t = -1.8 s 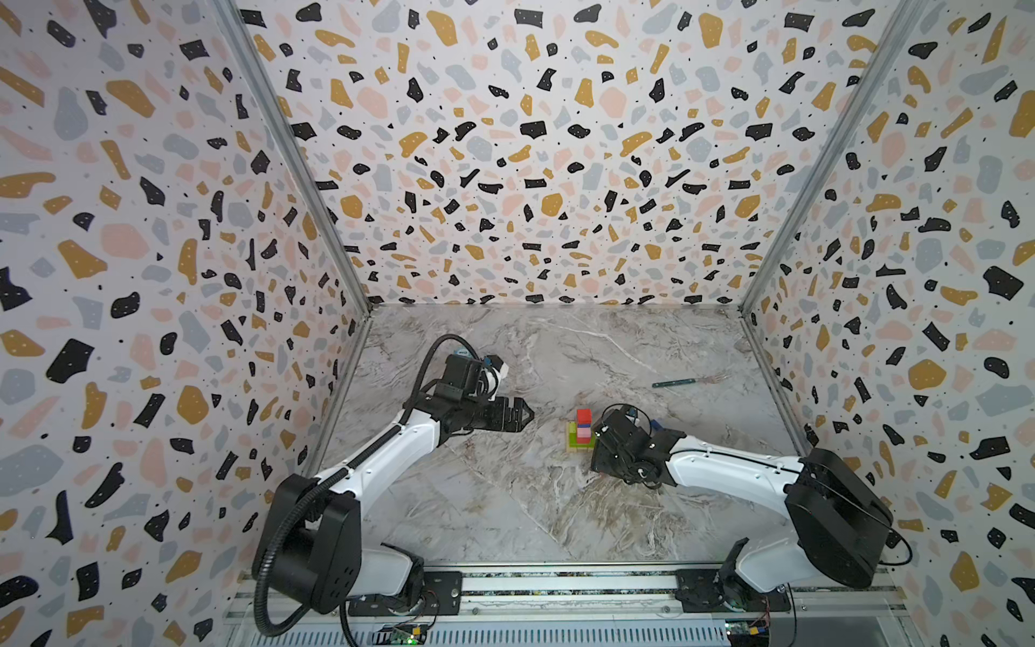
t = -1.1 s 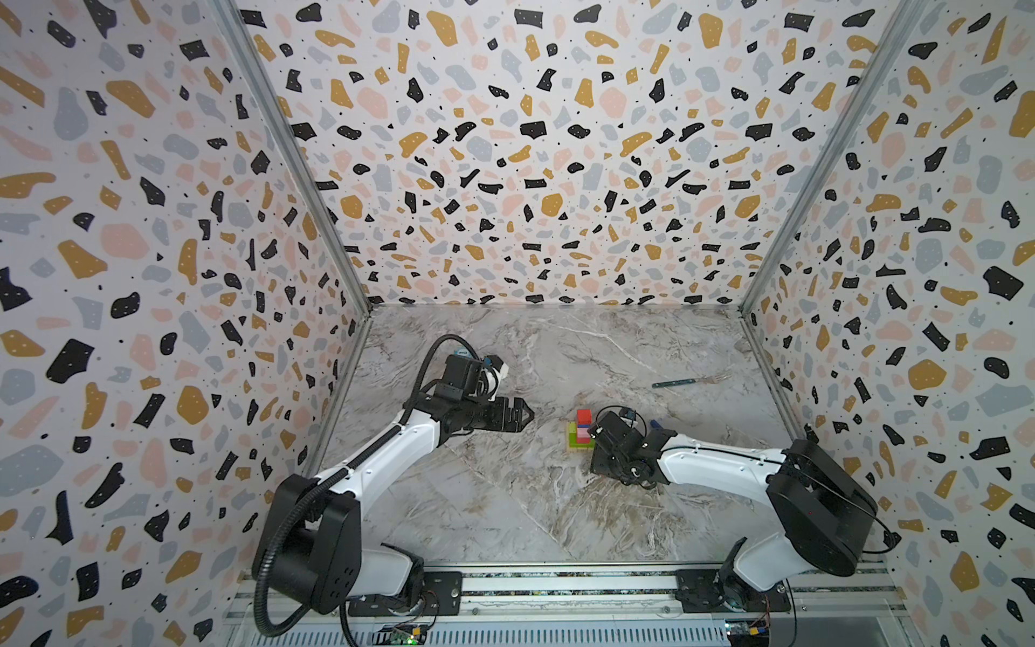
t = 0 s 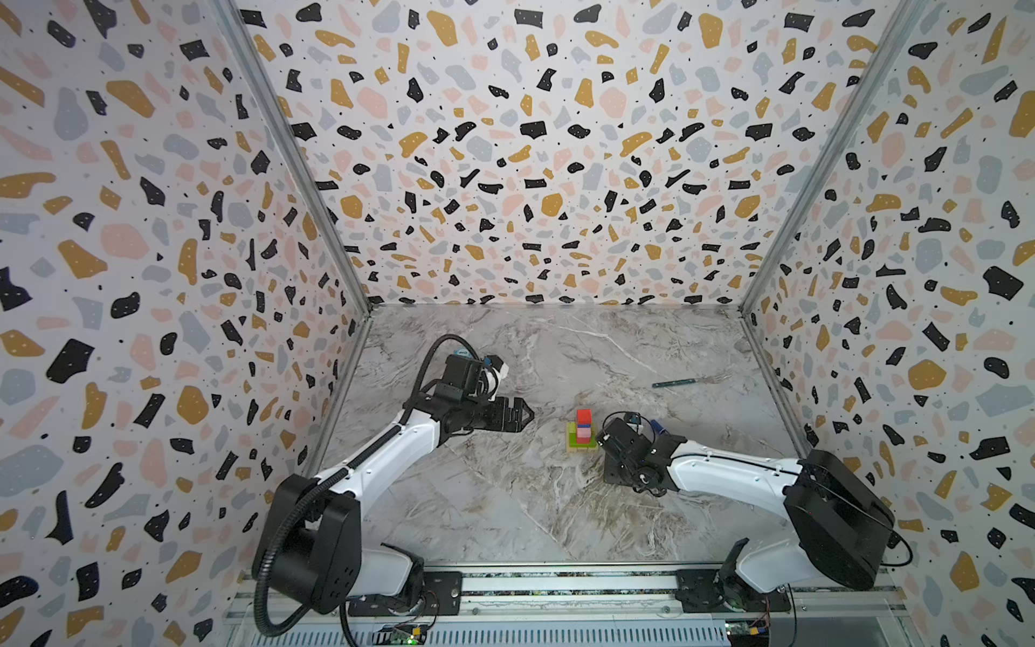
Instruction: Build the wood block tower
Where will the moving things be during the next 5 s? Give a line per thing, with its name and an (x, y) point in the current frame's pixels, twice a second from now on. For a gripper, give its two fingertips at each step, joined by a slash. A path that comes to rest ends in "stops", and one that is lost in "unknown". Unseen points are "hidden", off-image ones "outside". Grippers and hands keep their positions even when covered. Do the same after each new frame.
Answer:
right gripper: (605, 479)/(613, 469) (602, 482)/(615, 477) (600, 480)/(615, 477) (600, 480)/(615, 477) (600, 479)/(615, 477) (597, 469)/(612, 467) (593, 446)/(608, 444) (584, 426)/(599, 426) (577, 417)/(593, 417) stops

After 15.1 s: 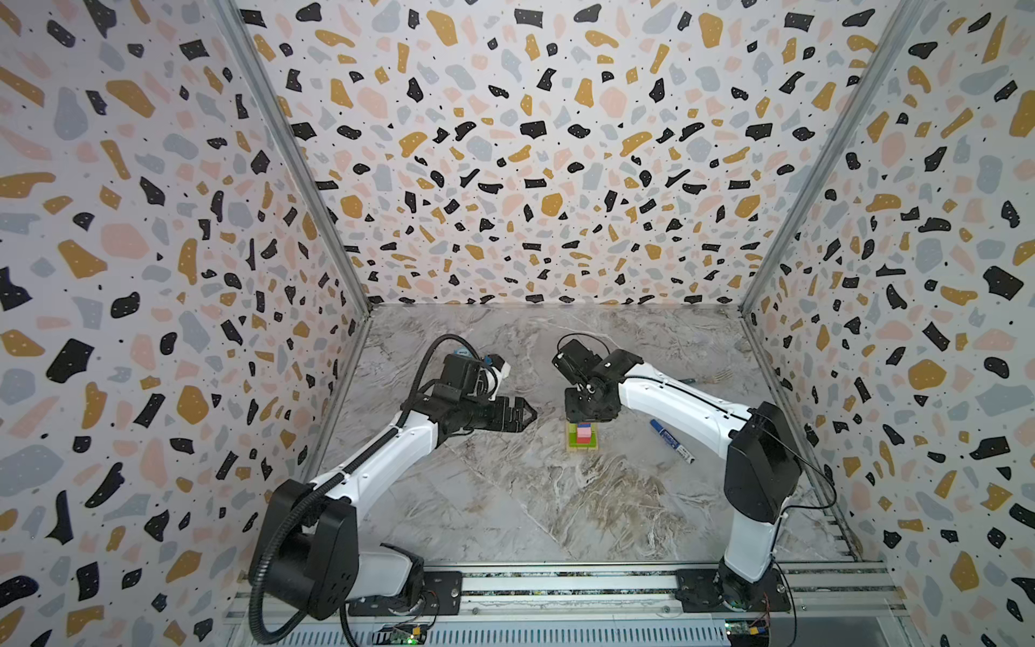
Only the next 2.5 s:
left gripper: (535, 417)/(535, 411) (529, 413)/(529, 405) (514, 412)/(514, 402) (466, 423)/(466, 404) (451, 424)/(446, 400) (446, 422)/(435, 396)
right gripper: (572, 419)/(593, 419) (581, 405)/(590, 389) (599, 397)/(598, 371) (652, 419)/(654, 397) (669, 425)/(673, 402) (674, 425)/(681, 401)

